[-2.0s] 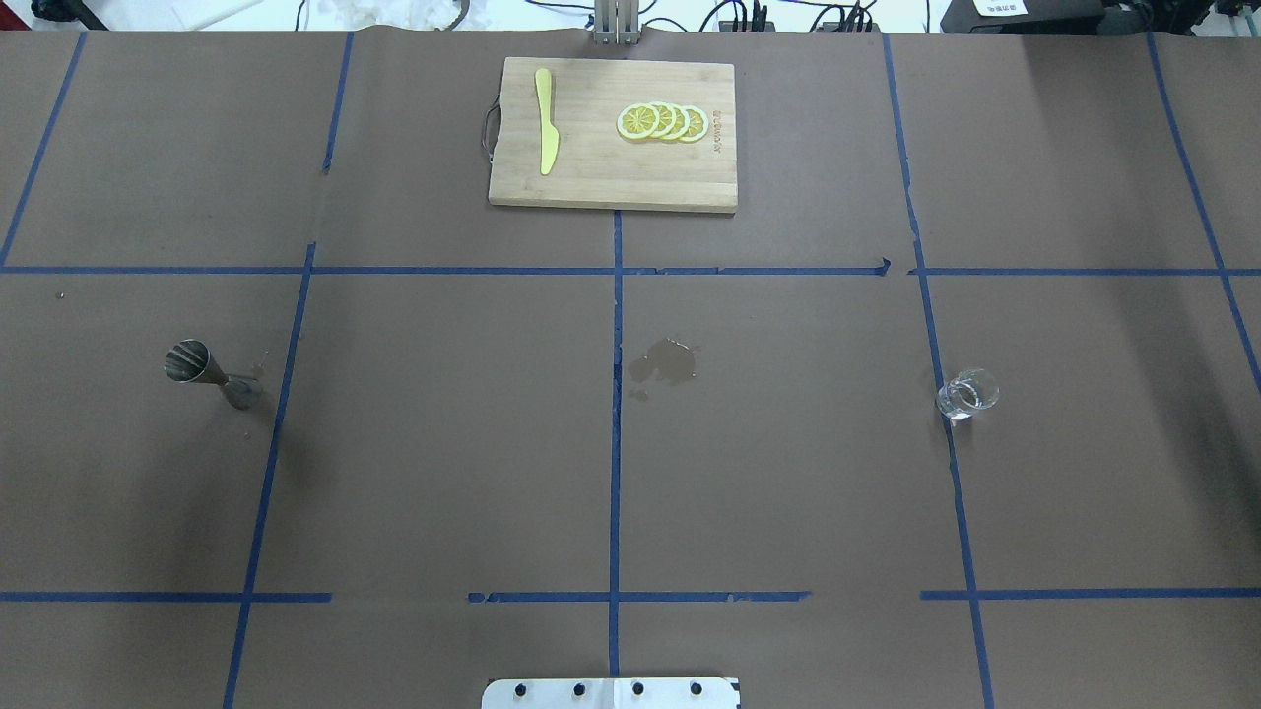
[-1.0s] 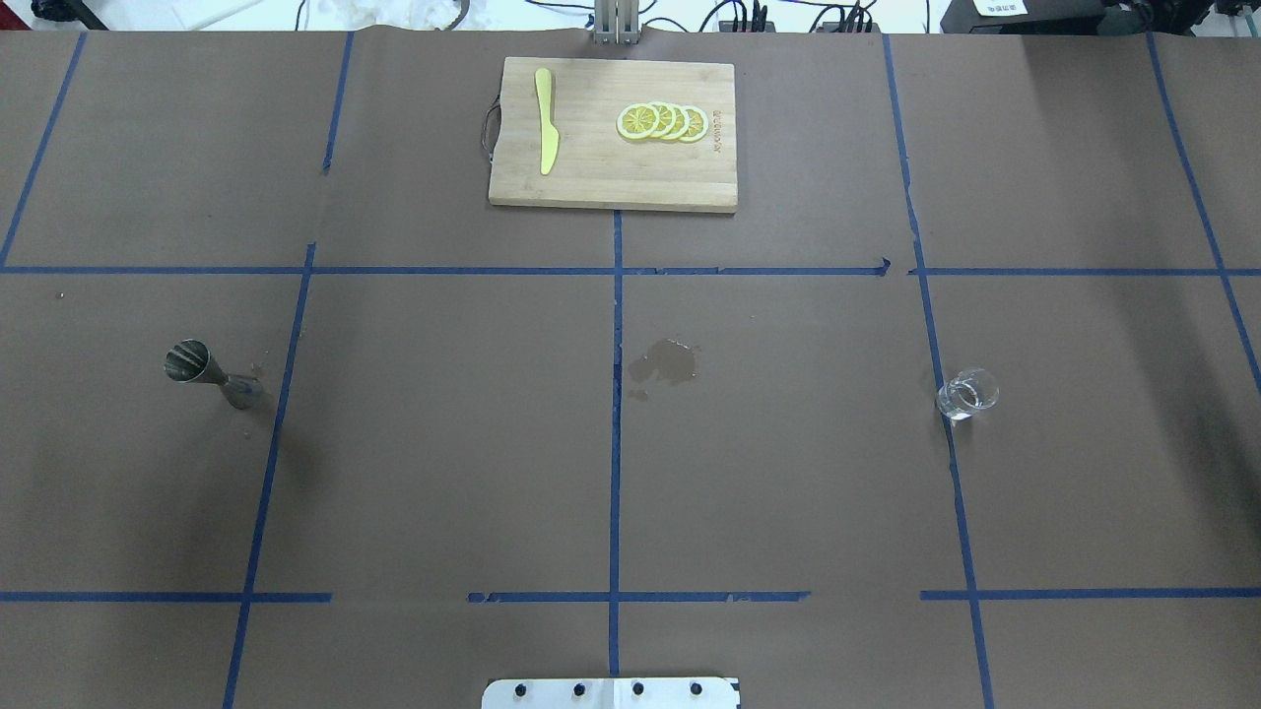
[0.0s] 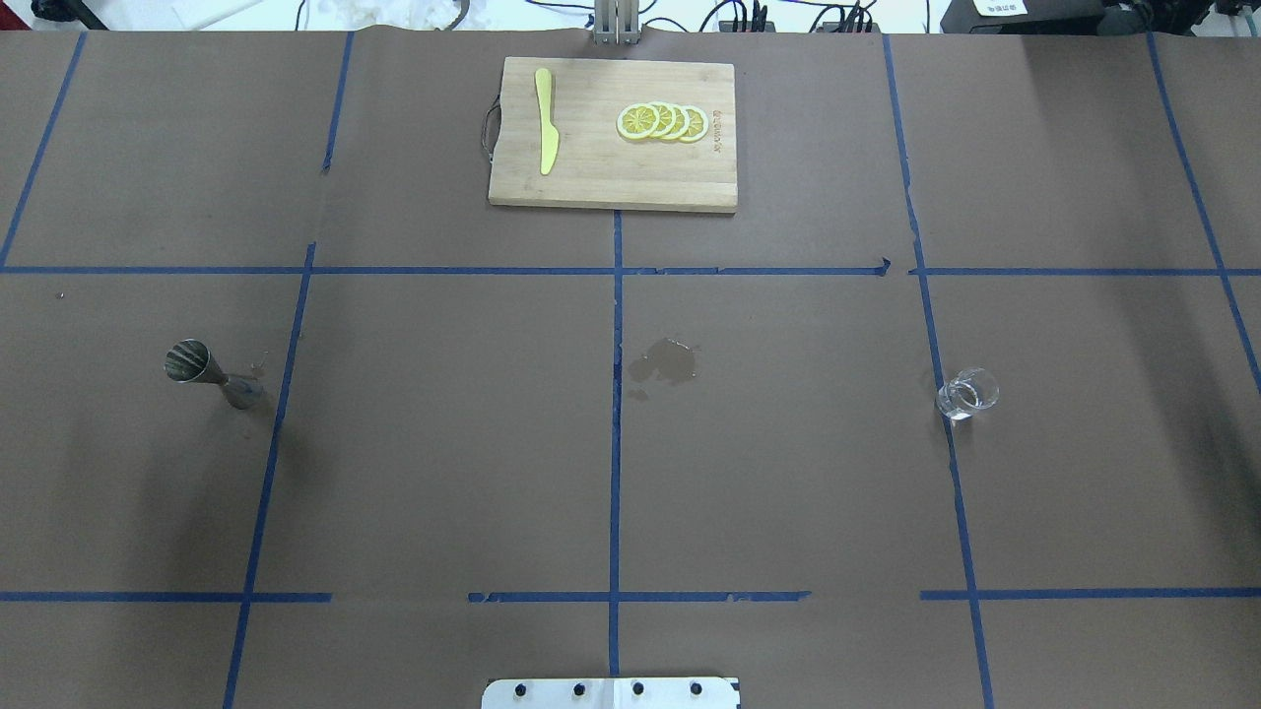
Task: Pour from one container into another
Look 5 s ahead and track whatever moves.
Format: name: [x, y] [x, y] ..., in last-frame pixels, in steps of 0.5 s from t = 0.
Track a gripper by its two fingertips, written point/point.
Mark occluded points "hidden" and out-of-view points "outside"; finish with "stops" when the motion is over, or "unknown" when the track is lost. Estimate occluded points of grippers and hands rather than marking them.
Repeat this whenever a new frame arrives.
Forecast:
robot's left gripper: outside outside outside [89, 241]/[151, 259] [140, 289]/[211, 302] [101, 331]/[182, 344] [121, 398]/[199, 400] [118, 409]/[196, 409] [163, 406]/[239, 408] [173, 398]/[250, 399] [190, 392]/[266, 392]

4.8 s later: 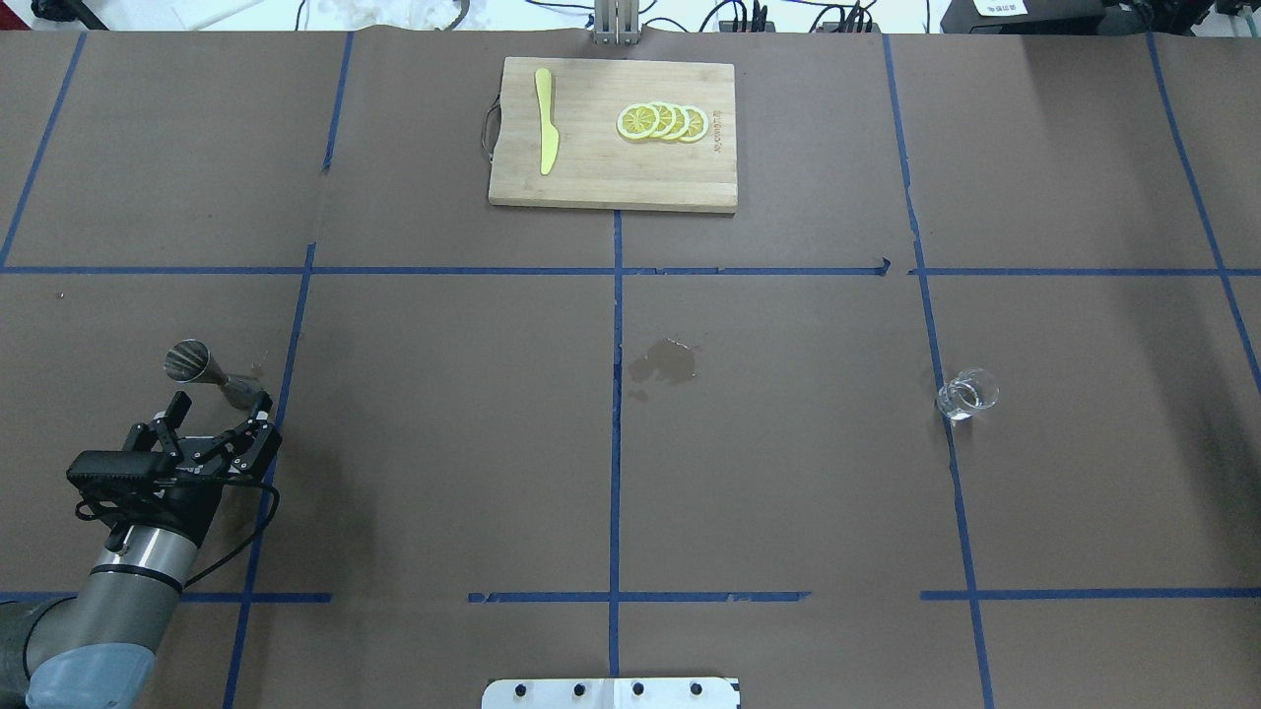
steel double-cone jigger: [211, 374] [211, 374] [211, 374] [211, 374] [211, 374] [211, 374] [209, 375] [206, 375] [213, 367] [220, 359] [266, 343]
robot's left gripper: [189, 395]/[265, 396] [181, 382]/[258, 381] [174, 373]/[249, 372] [175, 367]/[246, 366] [187, 361]/[246, 361] [190, 362]/[245, 362] [195, 366]/[244, 367] [216, 366]/[234, 366] [220, 351]/[238, 353] [231, 348]/[248, 350] [278, 328]/[296, 333]
robot's right gripper: outside outside outside outside outside outside outside outside outside [1256, 243]/outside [1188, 236]/[1250, 221]

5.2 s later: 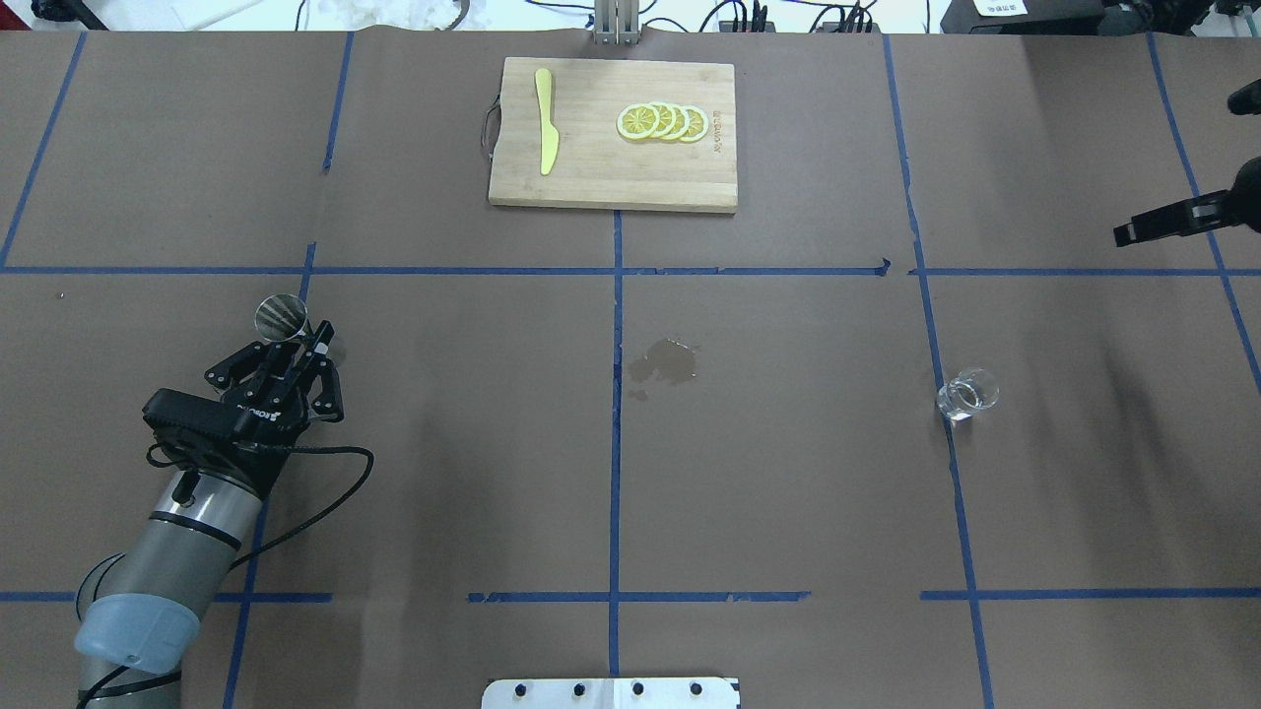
steel double-cone jigger: [299, 333] [324, 322] [358, 312] [391, 303] [395, 304] stops
robot's left gripper: [310, 320]/[328, 325] [335, 309]/[353, 314] [369, 296]/[387, 302] [396, 289]/[414, 295] stops
robot's right gripper: [1120, 236]/[1183, 225] [1011, 285]/[1077, 281] [975, 356]/[1049, 353] [960, 406]/[1039, 400] [951, 423]/[1027, 419] [943, 424]/[1017, 420] [928, 409]/[998, 408] [930, 395]/[1000, 395] [932, 390]/[1002, 390] [926, 384]/[994, 385] [925, 381]/[989, 382]

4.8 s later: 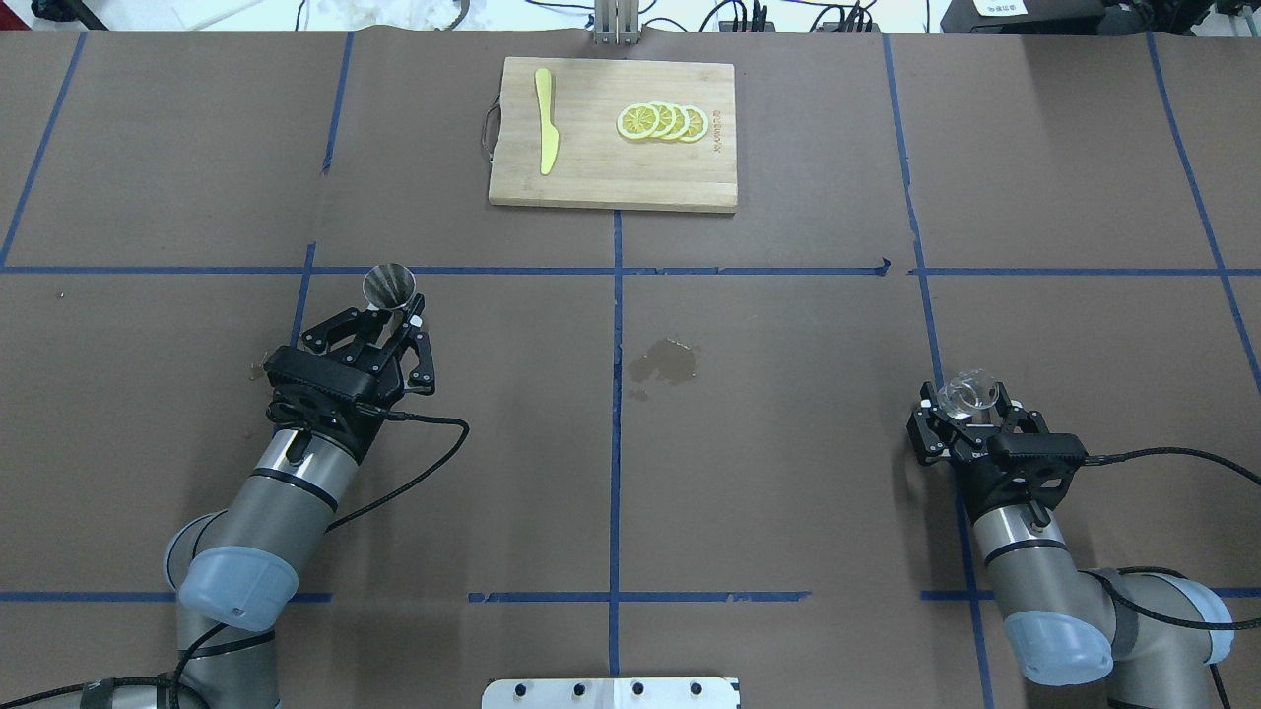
steel double-cone jigger: [402, 307] [402, 306] [403, 305] [433, 304] [473, 304] [525, 316] [557, 323] [585, 330] [596, 337] [605, 346] hidden
small clear glass cup: [967, 396] [966, 394] [962, 383] [947, 365] [927, 344] [875, 334] [812, 332] [752, 332] [709, 338] [679, 335] [671, 318]
robot's left gripper: [403, 292]/[421, 298] [403, 291]/[421, 297] [404, 290]/[422, 297] [419, 291]/[437, 297] [476, 292]/[493, 300] [540, 305]/[556, 314] [579, 309]/[594, 320] [590, 317]/[603, 331] [599, 323]/[611, 337] [611, 332]/[623, 347] [623, 345]/[635, 359]
robot's right gripper: [925, 382]/[991, 383] [934, 377]/[976, 377] [935, 367]/[975, 367] [919, 338]/[962, 336] [892, 323]/[936, 319] [843, 309]/[889, 303] [780, 310]/[829, 301] [713, 318]/[766, 306] [673, 325]/[727, 310] [649, 324]/[702, 306] [641, 304]/[694, 284]

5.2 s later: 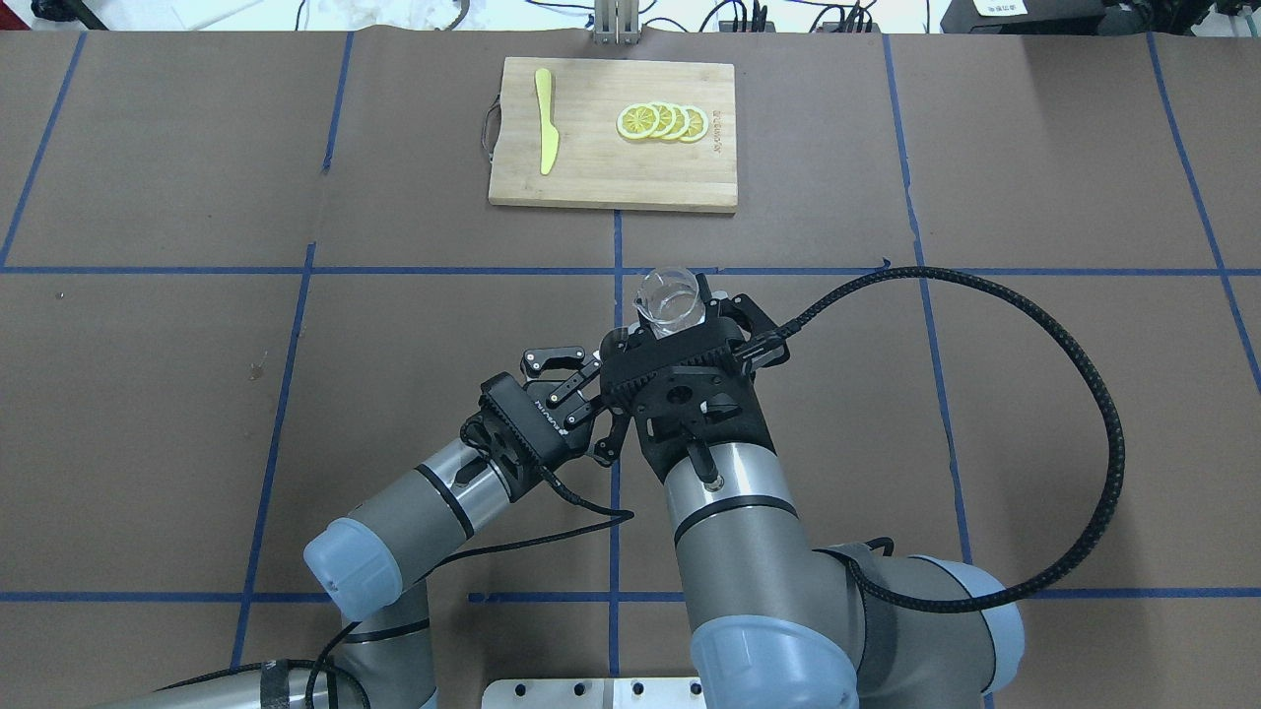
robot's left gripper: [632, 350]/[645, 365] [647, 353]/[659, 368] [648, 353]/[661, 368] [644, 344]/[657, 358] [643, 334]/[656, 348] [644, 328]/[656, 342] [645, 328]/[658, 342] stops
robot's right gripper: [644, 295]/[696, 275] [652, 294]/[703, 273] [656, 298]/[706, 276] [658, 303]/[708, 281] [659, 312]/[708, 290] [661, 317]/[710, 294] [667, 317]/[713, 291] [674, 316]/[719, 289] [679, 317]/[721, 287] stops

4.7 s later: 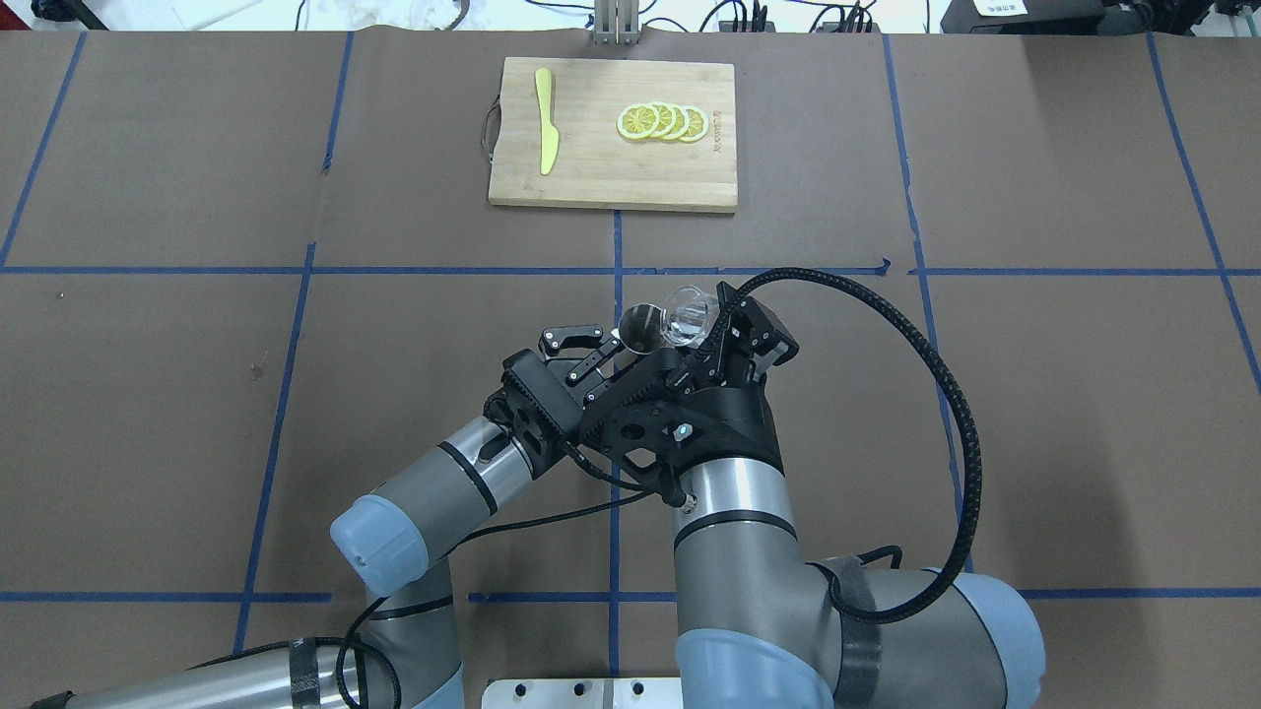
steel double-cone jigger: [642, 339] [649, 341] [650, 343] [653, 344] [658, 350] stops
robot's left gripper: [650, 329]/[663, 343] [656, 332]/[668, 347] [657, 334]/[669, 348] [660, 334]/[673, 349] [664, 341]/[677, 356] stops
robot's right gripper: [684, 316]/[723, 284] [685, 313]/[723, 281] [690, 312]/[726, 278] [692, 311]/[727, 276] [692, 309]/[727, 274] [694, 306]/[727, 271] [696, 302]/[727, 266] [699, 299]/[728, 262] stops

